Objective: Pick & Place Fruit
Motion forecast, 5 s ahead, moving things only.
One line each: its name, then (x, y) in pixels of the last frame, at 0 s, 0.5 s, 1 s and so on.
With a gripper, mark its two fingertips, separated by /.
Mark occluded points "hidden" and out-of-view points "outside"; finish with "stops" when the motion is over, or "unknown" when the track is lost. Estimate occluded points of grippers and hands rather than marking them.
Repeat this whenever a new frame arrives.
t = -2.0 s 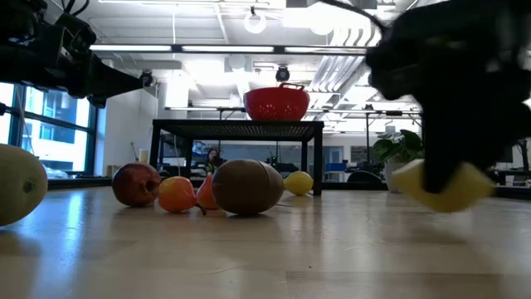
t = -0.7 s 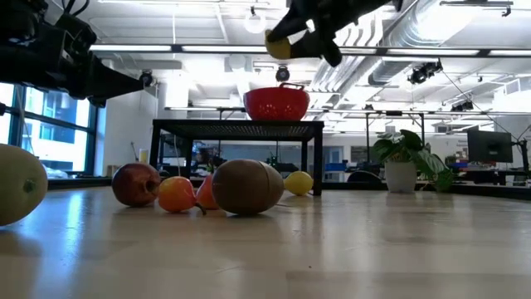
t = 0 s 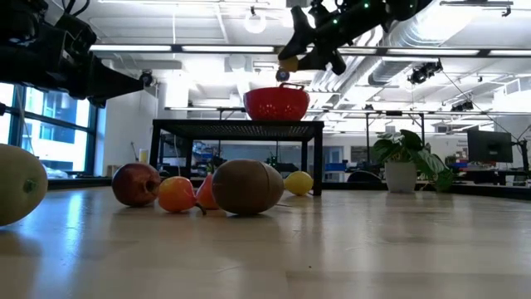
yellow starfruit: (289, 62) (282, 73) hidden hidden hidden hidden hidden hidden hidden hidden hidden
robot's right gripper: (278, 57)/(289, 67) (273, 72)/(285, 78) (277, 92)/(288, 96) (269, 80)/(283, 84) (276, 41)/(287, 47) (298, 22)/(306, 34) (309, 52)/(314, 61) (303, 103)/(306, 107) (293, 165)/(297, 166) (294, 168)/(298, 169) (289, 165)/(293, 166)

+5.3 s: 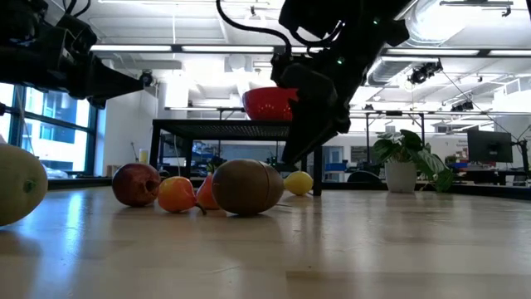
robot's left gripper: (142, 89)/(142, 89) (139, 87)/(139, 87) (134, 84)/(134, 84) (136, 86)/(136, 86) (136, 87)/(136, 87) (134, 88)/(134, 88) (138, 96)/(138, 96) (146, 86)/(146, 86) (150, 92)/(150, 92) (150, 91)/(150, 91) (166, 88)/(166, 88)
robot's right gripper: (283, 161)/(287, 163) (248, 132)/(254, 136) (264, 134)/(268, 138) (282, 111)/(283, 111) (267, 106)/(267, 106) (260, 98)/(260, 98) (265, 90)/(265, 90) (314, 64)/(314, 64) (346, 57)/(346, 57) (362, 68)/(362, 69) (363, 71)/(363, 71)

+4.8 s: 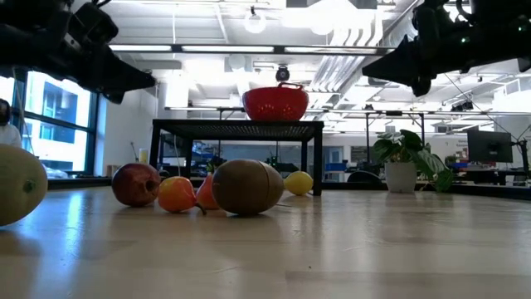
robot's left gripper: (157, 80)/(157, 80) (182, 98)/(182, 98) (163, 107)/(163, 107) (175, 119)/(159, 117) (181, 125)/(141, 116) (171, 153)/(127, 145) (166, 171)/(118, 164) (167, 175)/(121, 168) (154, 198)/(103, 193) (163, 195)/(113, 190) (163, 195)/(113, 190)
robot's right gripper: (362, 70)/(362, 71) (362, 71)/(363, 71) (362, 71)/(363, 71) (363, 75)/(363, 75) (363, 75)/(363, 75) (364, 83)/(364, 83) (366, 88)/(366, 88) stops

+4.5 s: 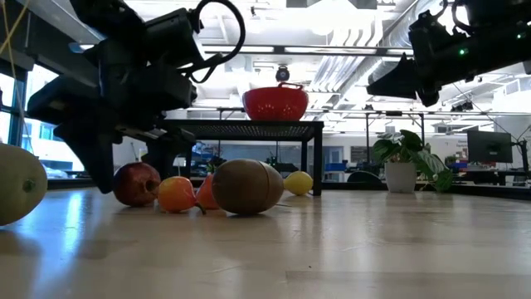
dark red pomegranate: (136, 184) (137, 184) (137, 184) (141, 179) (146, 170) (188, 120) (237, 52) (252, 33) hidden hidden hidden
robot's left gripper: (163, 195)/(113, 190) (163, 195)/(113, 190) (160, 194)/(119, 190) (158, 194)/(125, 192) (156, 193)/(125, 189) (199, 129)/(183, 128) (251, 40)/(251, 41) (256, 44)/(260, 41) (264, 61)/(272, 56) (262, 86)/(271, 81) (260, 91)/(269, 85)

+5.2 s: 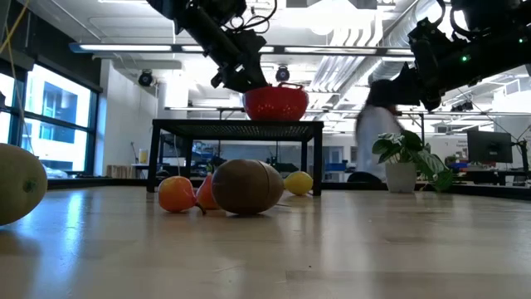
robot's left gripper: (257, 95)/(267, 90) (257, 95)/(267, 90) (257, 94)/(270, 87) (261, 68)/(273, 61) (276, 46)/(283, 37) (270, 40)/(271, 36) (260, 78)/(260, 77) (252, 68)/(252, 68) (244, 73)/(243, 73) (232, 82)/(218, 75) (226, 85)/(200, 75)

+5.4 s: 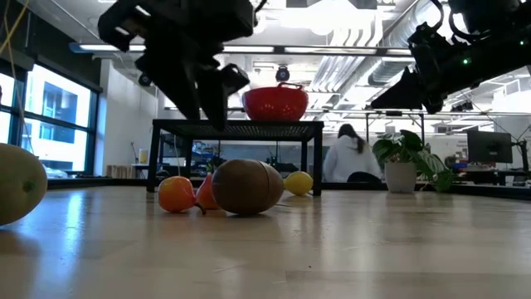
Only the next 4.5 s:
robot's left gripper: (224, 130)/(200, 123) (222, 156)/(199, 152) (223, 159)/(200, 155) (225, 167)/(203, 163) (222, 166)/(206, 164) (222, 166)/(207, 164) (224, 166)/(209, 164) (220, 169)/(206, 167) (226, 167)/(217, 163) (215, 170)/(210, 166)

